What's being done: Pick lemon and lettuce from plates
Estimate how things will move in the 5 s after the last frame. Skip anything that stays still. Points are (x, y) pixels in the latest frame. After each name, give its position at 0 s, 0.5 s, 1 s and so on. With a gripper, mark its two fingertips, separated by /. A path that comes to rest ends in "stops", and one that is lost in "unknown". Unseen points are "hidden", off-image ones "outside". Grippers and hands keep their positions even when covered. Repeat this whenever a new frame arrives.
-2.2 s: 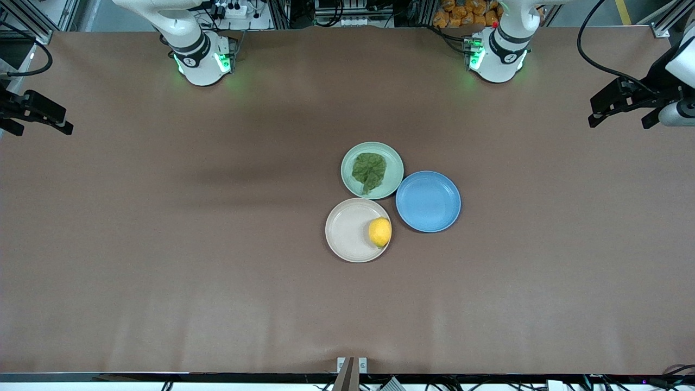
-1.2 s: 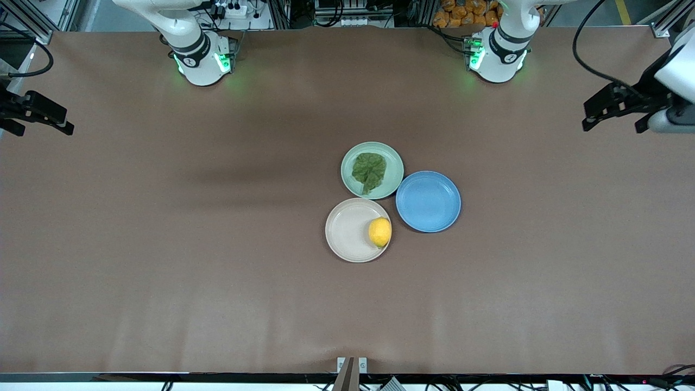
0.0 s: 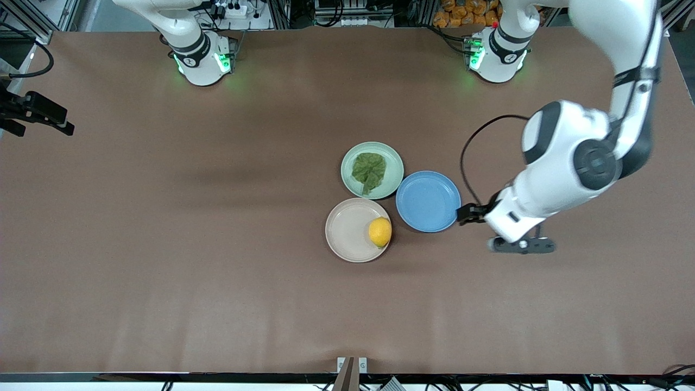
yellow lemon: (380, 231) (380, 231) (380, 231) (379, 231) (379, 231) (378, 230) (379, 232) (396, 237) (444, 244) (499, 247) (510, 238)
robot's left gripper: (462, 222)/(497, 223) (417, 234)/(449, 238) (387, 236)/(418, 240) (368, 232)/(397, 237) (362, 230)/(390, 234) (366, 233)/(386, 234) (365, 235)/(385, 235) (380, 238)/(401, 237) (437, 248)/(459, 244) (496, 253)/(517, 249) (503, 241)/(524, 238)
robot's right gripper: (25, 132)/(70, 131) (24, 132)/(70, 131) (24, 132)/(69, 131) (24, 131)/(69, 131) (24, 131)/(69, 131) (24, 131)/(69, 131) (25, 132)/(70, 131) (25, 132)/(70, 131) (25, 132)/(71, 131) (52, 130)/(97, 128) (136, 125)/(179, 126)

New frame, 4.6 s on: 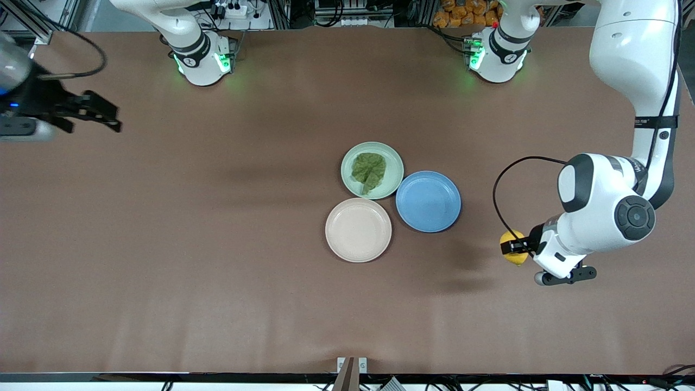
yellow lemon: (514, 248) (508, 235) (504, 227) (504, 226) (508, 225) (518, 220) (511, 216) (505, 215) stops
green lettuce leaf: (369, 172) (369, 172) (369, 172) (369, 172) (369, 172) (369, 172) (369, 172) (369, 172) (368, 171) (367, 172) (305, 178)
robot's left gripper: (504, 251)/(526, 248) (499, 237)/(520, 235) (494, 231)/(514, 229) (494, 229)/(514, 227) (498, 228)/(519, 227) (508, 223)/(530, 220) (502, 219)/(523, 216) (495, 219)/(515, 216) (494, 222)/(523, 218) (515, 230)/(546, 223) (526, 202)/(559, 194)
robot's right gripper: (74, 128)/(119, 128) (158, 125)/(201, 126) (257, 137)/(295, 141) (324, 146)/(357, 151) (344, 155)/(373, 162) (353, 165)/(381, 173) (357, 168)/(383, 175) (356, 171)/(381, 178) (363, 177)/(372, 180) (368, 181)/(369, 181) (331, 181)/(332, 181)

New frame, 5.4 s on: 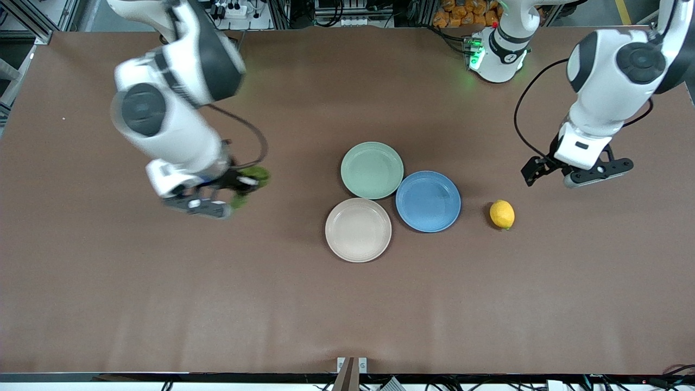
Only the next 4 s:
green lettuce leaf: (248, 184) (188, 208) (166, 232) (174, 230) (182, 227) (189, 225) stops
robot's left gripper: (529, 183)/(563, 175) (558, 162)/(598, 154) (584, 135)/(630, 128) (589, 119)/(638, 115) (586, 117)/(634, 114) (584, 120)/(631, 117) (590, 120)/(638, 117) stops
robot's right gripper: (241, 191)/(242, 191) (156, 203)/(157, 203) (164, 237)/(165, 237) (184, 238)/(189, 239) (171, 224)/(191, 228) (122, 203)/(154, 209) (86, 167)/(121, 172) (53, 141)/(93, 144) (35, 127)/(79, 130)

